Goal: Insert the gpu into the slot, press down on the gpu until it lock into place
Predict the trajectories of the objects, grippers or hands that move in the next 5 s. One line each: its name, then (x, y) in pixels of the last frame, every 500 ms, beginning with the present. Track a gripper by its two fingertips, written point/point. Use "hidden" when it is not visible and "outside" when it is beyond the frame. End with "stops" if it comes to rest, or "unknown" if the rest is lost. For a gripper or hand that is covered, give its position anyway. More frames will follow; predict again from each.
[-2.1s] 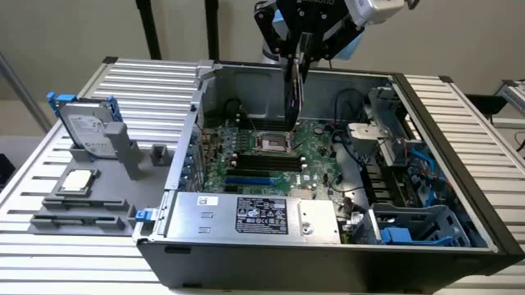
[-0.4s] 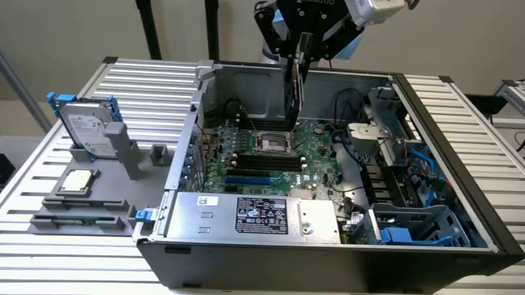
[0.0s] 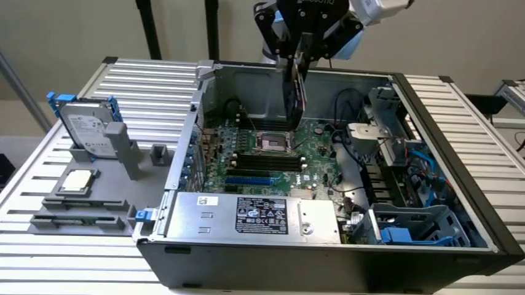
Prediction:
gripper: (297, 76)/(286, 76) (296, 76)/(285, 77) (295, 77)/(285, 77) (294, 77)/(284, 78) (293, 77)/(284, 79) (293, 78)/(284, 80) (292, 79)/(284, 81) (292, 79)/(284, 83) (292, 81)/(286, 85) (293, 82)/(287, 86) (295, 82)/(290, 87)

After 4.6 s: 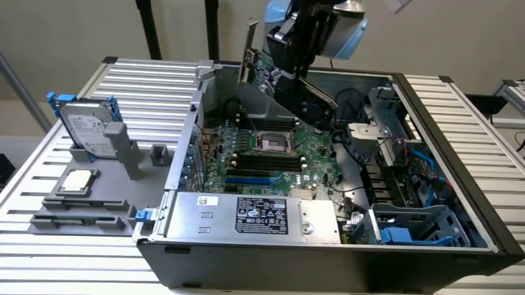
graphics card: (289, 85) (291, 87) (292, 89) (294, 90) (296, 91) (298, 92) (299, 93) (298, 93) (293, 94) (286, 97) (276, 102)
gripper: (294, 82)/(288, 86) (295, 82)/(290, 88) (298, 83)/(293, 89) (300, 84)/(297, 89) (302, 84)/(299, 90) (304, 84)/(302, 91) (305, 85)/(304, 91) (303, 85)/(303, 92) (298, 86)/(298, 93) (290, 89)/(290, 96) (280, 94)/(280, 101)

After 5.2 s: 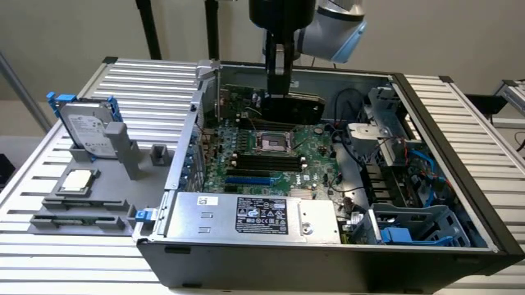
graphics card: (272, 104) (266, 110) (262, 116) (260, 122) (257, 127) (253, 132) (250, 137) (249, 142) (249, 147) (248, 150) (248, 154)
gripper: (277, 96)/(277, 102) (272, 101)/(272, 108) (271, 107)/(271, 114) (269, 113)/(269, 119) (266, 118)/(266, 125) (263, 122)/(263, 129) (261, 128)/(261, 135) (261, 132)/(260, 139) (260, 137)/(260, 144) (260, 141)/(260, 148) (260, 144)/(260, 152)

